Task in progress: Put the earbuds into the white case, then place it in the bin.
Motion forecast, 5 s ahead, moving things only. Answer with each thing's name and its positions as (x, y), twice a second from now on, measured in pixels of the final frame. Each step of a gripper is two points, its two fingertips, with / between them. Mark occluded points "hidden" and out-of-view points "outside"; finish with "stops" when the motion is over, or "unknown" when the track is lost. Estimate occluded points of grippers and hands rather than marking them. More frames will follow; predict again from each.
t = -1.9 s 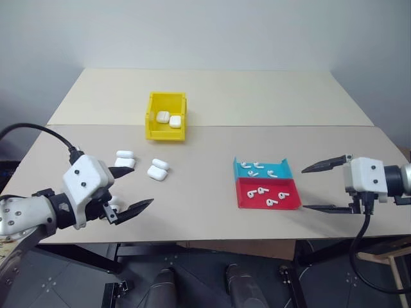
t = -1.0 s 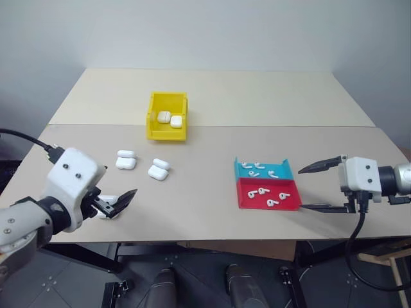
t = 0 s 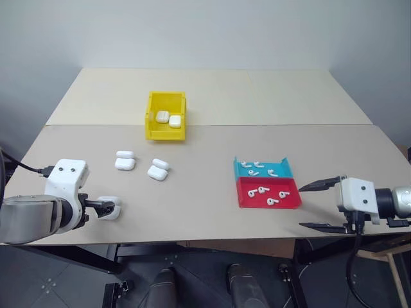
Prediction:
white earbud charging case: (109, 207) (109, 207) (111, 207) (109, 208) (148, 163) (189, 159) (206, 174) (207, 178) (207, 181) stops
left gripper: (105, 204)/(114, 205) (114, 205)/(125, 207) (116, 208)/(128, 210) (110, 209)/(120, 211) (143, 161)/(161, 172) (183, 152)/(203, 172) (201, 164)/(220, 188) (202, 167)/(220, 194) (202, 170)/(220, 197) stops
right gripper: (298, 191)/(299, 224) (299, 191)/(299, 225) (301, 190)/(299, 224) (300, 188)/(299, 221) (302, 175)/(301, 208) (293, 169)/(298, 202) (286, 171)/(295, 201) (284, 177)/(293, 202) (283, 181)/(290, 201) stops

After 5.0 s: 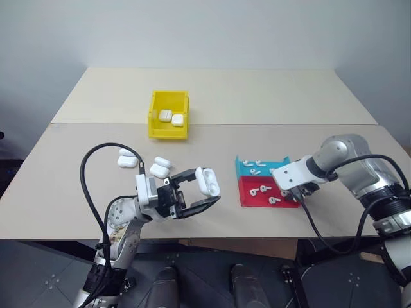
white earbud charging case: (207, 182) (206, 183) (205, 183) (216, 170) (225, 170) (225, 169) (225, 171) (216, 182) (211, 189) stops
white earbud: (286, 194) (286, 194) (286, 194) (278, 140) (259, 126) (232, 152) (228, 161) (219, 174) (213, 181) stops
left gripper: (202, 171)/(220, 198) (201, 172)/(220, 198) (201, 172)/(219, 198) (210, 159)/(230, 189) (219, 158)/(237, 191) (219, 157)/(238, 191) (219, 159)/(238, 193) (212, 170)/(228, 201) (207, 177)/(222, 205) stops
right gripper: (282, 184)/(287, 200) (283, 189)/(285, 196) (283, 189)/(285, 196) (274, 136)/(273, 147) (254, 117)/(251, 134) (227, 143)/(227, 160) (226, 144)/(227, 170) (248, 140)/(248, 164) (268, 143)/(268, 160) (269, 150)/(270, 164) (269, 158)/(273, 168)

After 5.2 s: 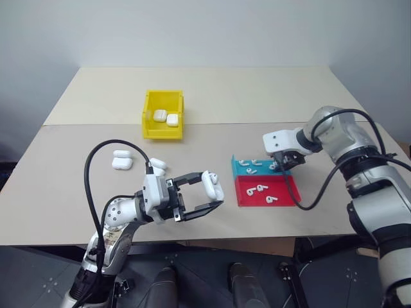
white earbud charging case: (213, 187) (213, 187) (211, 188) (211, 188) (211, 189) (211, 189) (213, 185) (222, 168) (230, 165) (235, 163) (236, 162)
white earbud: (213, 179) (213, 179) (212, 180) (212, 181) (212, 181) (212, 181) (214, 177) (222, 159) (231, 157) (236, 155) (237, 155)
white earbud: (272, 167) hidden hidden hidden hidden hidden hidden (259, 137) (263, 139) (260, 147) (249, 162)
left gripper: (207, 175)/(223, 202) (207, 175)/(223, 202) (206, 177)/(222, 203) (206, 177)/(222, 204) (206, 178)/(222, 204) (206, 178)/(222, 204) (208, 174)/(224, 200) (216, 157)/(235, 183) (225, 153)/(243, 182) (230, 151)/(247, 181) (231, 151)/(248, 181)
right gripper: (270, 160)/(274, 170) (265, 162)/(275, 172) (265, 164)/(275, 175) (264, 165)/(274, 174) (265, 167)/(272, 173) (267, 168)/(271, 173) (265, 161)/(268, 166) (257, 132)/(257, 141) (264, 133)/(261, 142) (261, 140)/(258, 150) (250, 156)/(247, 166)

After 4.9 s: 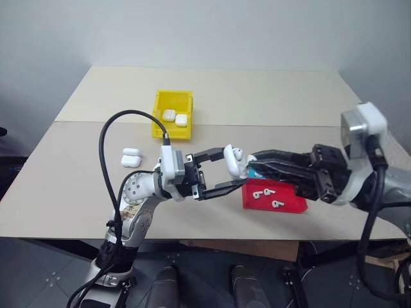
white earbud charging case: (236, 162) (236, 163) (237, 163) (238, 162) (245, 160) (250, 160) (245, 160) hidden hidden (171, 123) (166, 125)
white earbud: (237, 155) (238, 155) (238, 156) (239, 156) (246, 154) hidden hidden hidden hidden hidden hidden
white earbud: (249, 161) (246, 167) (244, 168) (244, 169) (249, 165) hidden hidden hidden hidden hidden hidden
left gripper: (231, 151)/(248, 180) (231, 152)/(248, 182) (232, 152)/(249, 182) (233, 152)/(249, 181) (240, 151)/(256, 176) (244, 150)/(261, 175) (228, 134)/(244, 155) (179, 85)/(195, 86) (172, 99)/(196, 104) (175, 109)/(195, 129) (148, 158)/(155, 189)
right gripper: (250, 155)/(248, 164) (247, 162)/(245, 172) (245, 161)/(242, 173) (247, 157)/(243, 172) (247, 140)/(246, 143) (230, 153)/(228, 156) (246, 137)/(245, 139) (266, 131)/(265, 133) (269, 140)/(269, 142) (291, 166)/(290, 168) (329, 187)/(329, 189)

